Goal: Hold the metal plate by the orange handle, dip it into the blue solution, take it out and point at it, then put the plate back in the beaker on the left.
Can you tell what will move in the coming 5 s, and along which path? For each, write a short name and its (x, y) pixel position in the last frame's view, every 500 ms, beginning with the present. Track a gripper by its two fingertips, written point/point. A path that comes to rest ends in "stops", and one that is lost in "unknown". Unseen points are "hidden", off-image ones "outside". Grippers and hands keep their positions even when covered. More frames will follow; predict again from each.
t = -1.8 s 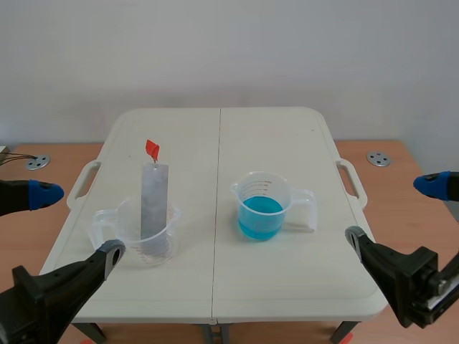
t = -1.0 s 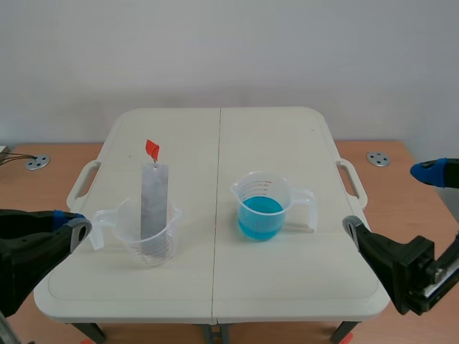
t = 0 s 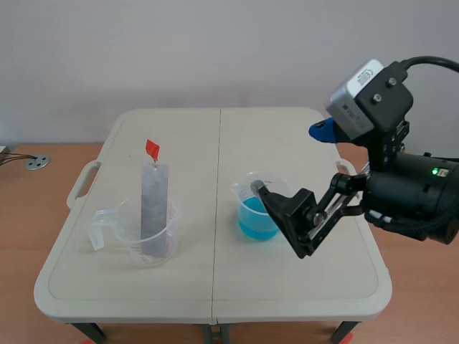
metal plate with orange handle: (154, 205) (154, 205) (154, 205) (154, 205) (154, 205) (154, 205) (154, 205) (154, 202) (146, 200) (140, 203) (133, 189)
robot's right gripper: (263, 183)/(317, 136) (200, 173)/(254, 128) (185, 169)/(235, 133) (156, 168)/(204, 133) (137, 161)/(185, 127) (134, 156)/(170, 129) (143, 154)/(166, 137) (153, 151)/(159, 146) (134, 152)/(136, 151) (118, 163)/(119, 162) (121, 136)/(122, 135)

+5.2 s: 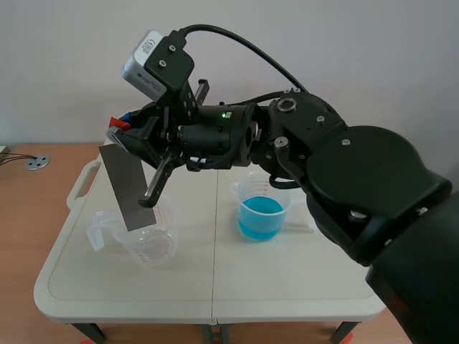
metal plate with orange handle: (129, 179) (148, 146) (166, 113) (201, 90) (254, 79) (283, 74) (292, 88) (290, 93) (289, 99) stops
robot's left gripper: outside outside outside outside outside outside (17, 186)/(17, 186) (99, 137)/(99, 137) (162, 138)/(162, 138) (208, 148)/(208, 148) (225, 150)/(225, 150)
robot's right gripper: (117, 130)/(118, 128) (117, 99)/(119, 97) (139, 42)/(140, 40) (202, 10)/(204, 8) outside outside (308, 19)/(309, 17) (306, 32)/(307, 30) stops

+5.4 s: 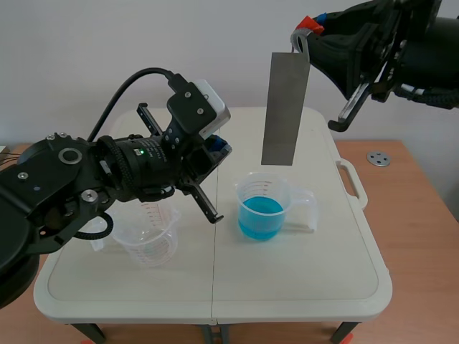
metal plate with orange handle: (285, 100) (283, 101) (278, 116) (268, 152) (260, 179) (263, 184) stops
robot's left gripper: (225, 149)/(225, 149) (215, 149)/(215, 149) (137, 167)/(137, 167) (57, 204)/(57, 204) outside outside stops
robot's right gripper: (303, 33)/(305, 32) (302, 33)/(303, 32) (292, 57)/(293, 56) (277, 102)/(278, 101) (272, 131)/(273, 130) (263, 142)/(264, 141) stops

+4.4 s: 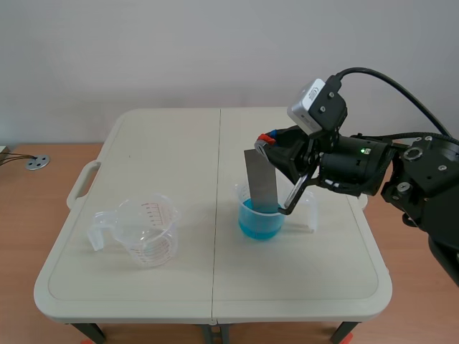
metal plate with orange handle: (263, 184) (263, 184) (263, 184) (254, 172) (257, 153) (274, 130) (284, 113) (281, 102) (278, 99) stops
robot's left gripper: outside outside outside outside outside outside outside (76, 139)/(76, 139) (148, 132)/(148, 132) (196, 147)/(196, 147) (199, 144)/(199, 144)
robot's right gripper: (263, 142)/(264, 141) (263, 142)/(264, 141) (263, 142)/(263, 141) (261, 128)/(262, 127) (263, 108)/(264, 107) (282, 78)/(283, 76) (291, 55)/(292, 53) (288, 39)/(290, 36) (287, 32)/(289, 30) stops

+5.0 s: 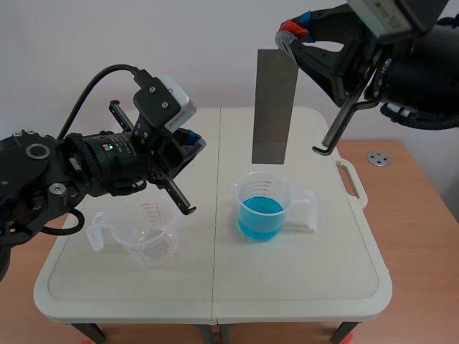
metal plate with orange handle: (275, 99) (274, 99) (275, 99) (276, 99) (275, 95) (249, 84) (204, 77) (146, 78) (114, 94) (117, 120) (119, 149)
robot's left gripper: (199, 144)/(199, 144) (211, 155)/(211, 155) (183, 150)/(183, 150) (93, 153)/(93, 153) (10, 182)/(10, 182) outside outside outside stops
robot's right gripper: (287, 32)/(289, 30) (287, 32)/(289, 30) (287, 32)/(289, 29) (287, 31)/(289, 29) (288, 25)/(289, 23) (257, 9)/(259, 6) outside outside (91, 15)/(93, 12) (97, 54)/(98, 52) (106, 92)/(107, 90)

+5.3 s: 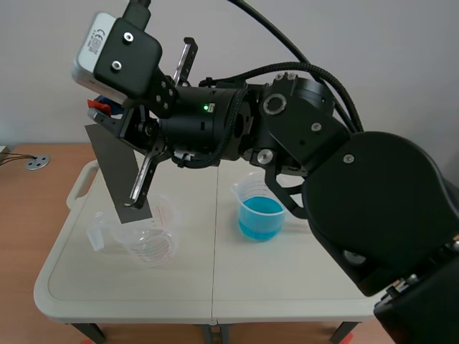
metal plate with orange handle: (120, 166) (132, 189) (134, 199) (142, 209) (149, 206) (152, 202) stops
robot's left gripper: outside outside outside outside outside outside outside outside (1, 126)/(63, 170) (23, 139)/(82, 180) (56, 162)/(106, 208)
robot's right gripper: (100, 108)/(101, 106) (119, 142)/(120, 140) (120, 155)/(121, 153) (130, 167)/(132, 164) (124, 176)/(152, 142) (113, 166)/(154, 122) (146, 144)/(195, 96) (231, 153)/(285, 110) (304, 163)/(360, 116) (330, 172)/(388, 129) (330, 173)/(388, 131)

